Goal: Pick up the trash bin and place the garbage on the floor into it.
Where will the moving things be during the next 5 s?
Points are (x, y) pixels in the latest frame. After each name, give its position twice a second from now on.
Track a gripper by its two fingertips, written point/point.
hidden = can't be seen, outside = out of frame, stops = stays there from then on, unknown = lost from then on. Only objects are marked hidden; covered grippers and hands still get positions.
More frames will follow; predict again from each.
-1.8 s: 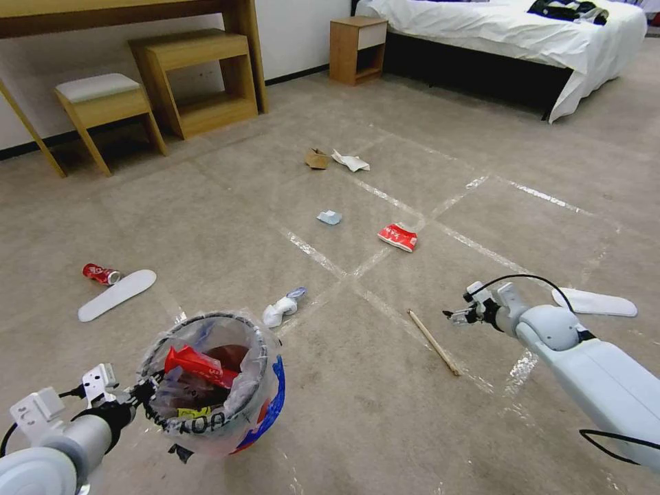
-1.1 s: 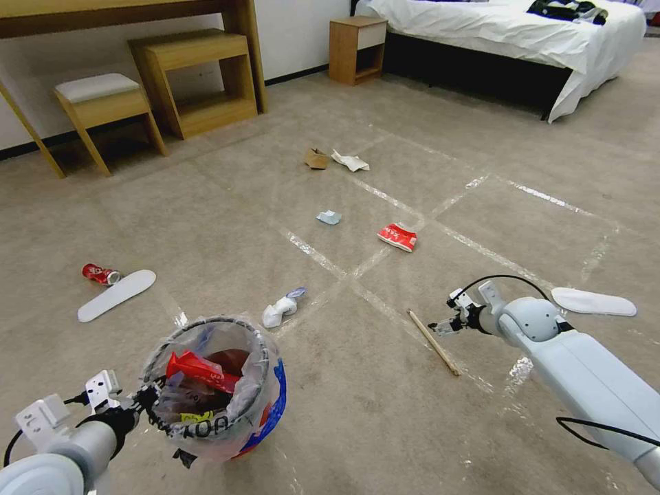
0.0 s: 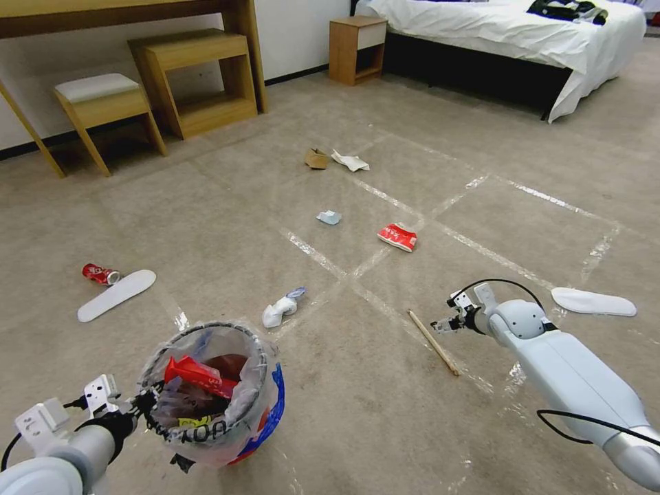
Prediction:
trash bin with plastic liner: (211, 393) (212, 395) (214, 397) (216, 398) (216, 399) (216, 402) stops
robot's right gripper: (460, 310)/(432, 323) (456, 314)/(428, 326) (450, 319)/(422, 331) (442, 325)/(415, 336) (437, 328)/(410, 339) (443, 328)/(416, 336) (441, 329)/(414, 338) (434, 331)/(407, 339) (433, 330)/(406, 338) (433, 332)/(407, 340) (431, 335)/(404, 342)

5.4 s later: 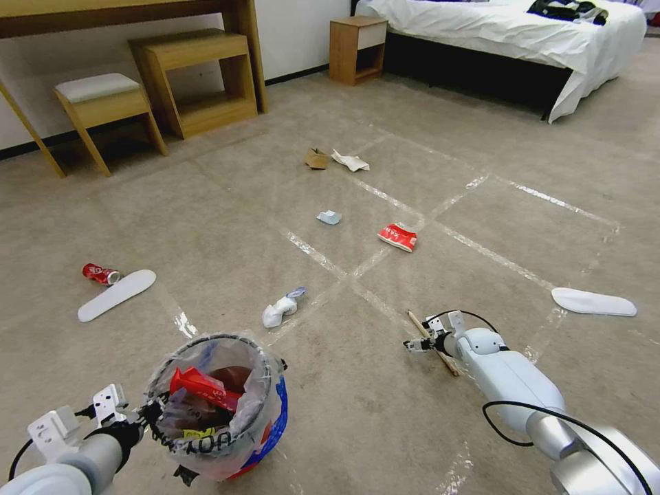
wooden stick: (433, 342) (426, 343) (425, 342) (428, 336) (424, 268) (379, 191) (255, 231) (156, 269) (164, 299) (185, 316) (189, 327)
robot's right gripper: (431, 335)/(405, 342) (423, 335)/(411, 339) (420, 333)/(420, 333) (426, 331)/(426, 331) (420, 250)/(420, 250) (380, 186)/(380, 186) (275, 199)/(275, 200) (158, 261)/(158, 262) (168, 298)/(168, 298) (187, 315)/(187, 315) (190, 327)/(190, 327)

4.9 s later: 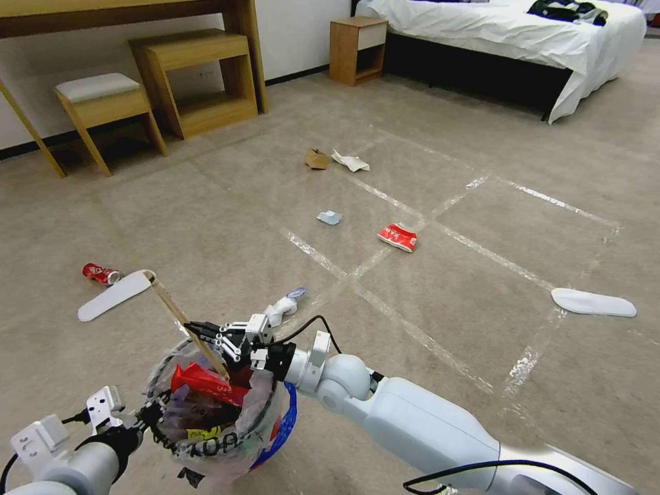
trash bin with plastic liner: (220, 410) (220, 412) (220, 411) (220, 409) (216, 407) (209, 405) (209, 401) (206, 394) (199, 386) (194, 380) (194, 380)
wooden stick: (189, 327) (192, 326) (200, 340) (212, 364) (211, 370) (204, 370) (204, 365) (199, 360) (192, 353) (185, 349) (185, 349)
robot's left gripper: (168, 395)/(168, 394) (171, 396)/(171, 396) (170, 395)/(170, 395) (169, 393)/(169, 393) (166, 395)/(166, 395) (155, 395)/(155, 395) (158, 391)/(158, 391) (152, 388)/(152, 388) (144, 383)/(144, 383) (136, 378)/(137, 378) (132, 381)/(133, 381)
robot's right gripper: (190, 326)/(190, 326) (193, 322)/(193, 322) (200, 314)/(187, 331) (210, 302)/(181, 343) (245, 239)/(210, 273) (371, 165)/(328, 173) (512, 164)/(463, 167) (561, 198)/(505, 201) (524, 233)/(471, 239) (515, 257)/(462, 261) (521, 266)/(467, 269)

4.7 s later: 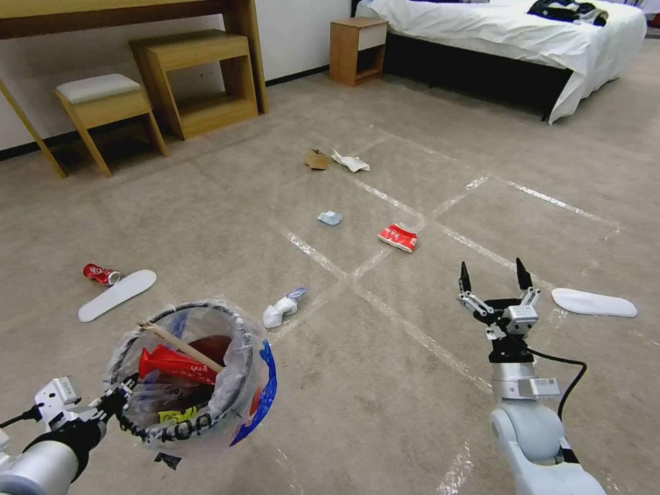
trash bin with plastic liner: (192, 378) (196, 380) (199, 382) (201, 381) (199, 381) (194, 386) (180, 386) (175, 377) (154, 376) (145, 378) (147, 378)
wooden stick: (183, 348) (187, 349) (191, 351) (193, 351) (191, 350) (186, 355) (172, 353) (167, 346) (144, 345) (136, 348) (138, 348)
crumpled white and blue plastic wrapper: (283, 307) (283, 315) (283, 323) (281, 345) (277, 373) (276, 393) stops
robot's left gripper: (135, 378)/(135, 378) (135, 382)/(136, 382) (145, 381)/(145, 380) (147, 380)/(147, 380) (147, 378)/(147, 378) (140, 384)/(140, 384) (126, 384)/(126, 384) (121, 377)/(121, 377) (97, 379)/(97, 379) (86, 382)/(86, 382) (88, 382)/(88, 382)
robot's right gripper: (519, 261)/(464, 265) (524, 264)/(469, 267) (525, 263)/(471, 265) (520, 262)/(466, 263) (511, 259)/(459, 261) (508, 250)/(456, 254) (463, 223)/(415, 243) (339, 275)/(331, 325) (279, 318)/(296, 361) (247, 351)/(278, 380) (259, 362)/(289, 386)

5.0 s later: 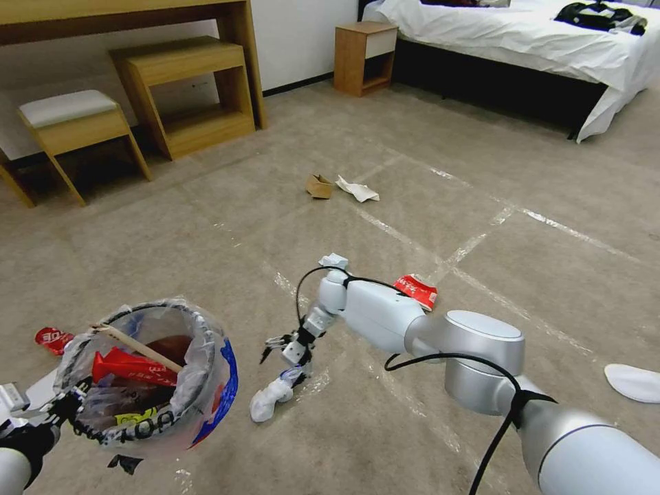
trash bin with plastic liner: (147, 378) (152, 378) (155, 378) (159, 378) (164, 380) (169, 381) (174, 381) (178, 381) (179, 381) (180, 383) (184, 387)
wooden stick: (138, 348) (142, 348) (147, 346) (151, 347) (156, 348) (161, 349) (166, 349) (170, 349) (171, 349) (172, 350) (177, 355)
crumpled white and blue plastic wrapper: (275, 393) (275, 393) (275, 393) (275, 393) (275, 393) (275, 393) (275, 393) (275, 395) (274, 397) (266, 374) (263, 290)
robot's left gripper: (88, 382)/(88, 382) (92, 383)/(92, 382) (96, 381)/(97, 381) (101, 380)/(101, 380) (107, 382)/(107, 382) (113, 383)/(113, 383) (116, 383)/(116, 383) (122, 381)/(122, 381) (121, 382)/(122, 382) (123, 382)/(123, 382) (126, 386)/(126, 385)
robot's right gripper: (259, 362)/(289, 386) (268, 367)/(297, 391) (277, 370)/(304, 396) (269, 372)/(294, 400) (267, 372)/(289, 402) (272, 371)/(292, 401) (276, 376)/(294, 405) (280, 383)/(293, 405) (279, 394)/(282, 398) (279, 386)/(279, 386) (260, 308)/(260, 309)

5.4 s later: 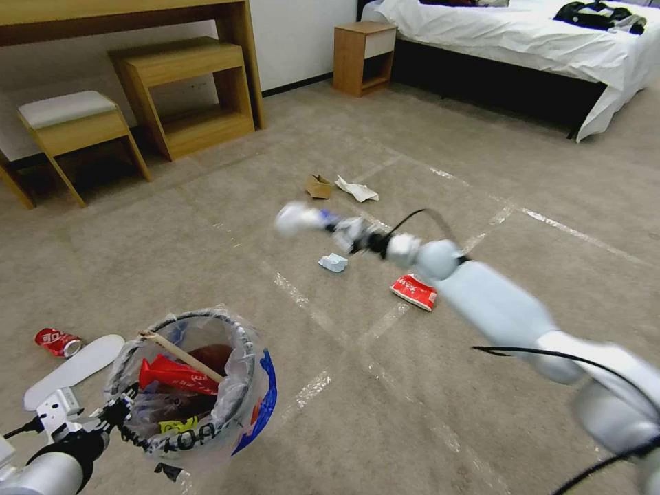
trash bin with plastic liner: (192, 390) (196, 391) (200, 392) (204, 392) (208, 398) (207, 399) (207, 402) (207, 405) (206, 404) (203, 398) (200, 394)
wooden stick: (184, 357) (187, 357) (190, 358) (196, 358) (200, 361) (199, 362) (201, 365) (202, 368) (201, 367) (197, 361) (194, 357)
crumpled white and blue plastic wrapper: (307, 219) (281, 225) (255, 231) (212, 272) (153, 325) (136, 343) (144, 349) (152, 354) (167, 368) (193, 394) (214, 415)
robot's left gripper: (135, 388)/(135, 388) (135, 393)/(135, 392) (142, 389)/(142, 389) (148, 390)/(148, 389) (154, 391)/(154, 391) (153, 392)/(153, 392) (153, 393)/(153, 393) (157, 391)/(157, 391) (156, 389)/(156, 389) (151, 387)/(151, 387) (143, 386)/(143, 386)
robot's right gripper: (322, 219)/(322, 219) (321, 172)/(320, 173) (288, 205)/(288, 205) (236, 281)/(236, 281) (180, 326)/(180, 326) (163, 343)/(163, 343) (166, 349)/(165, 350) (182, 347)/(180, 355) (191, 328)/(182, 369) (197, 305)/(186, 367) (225, 203)/(204, 263)

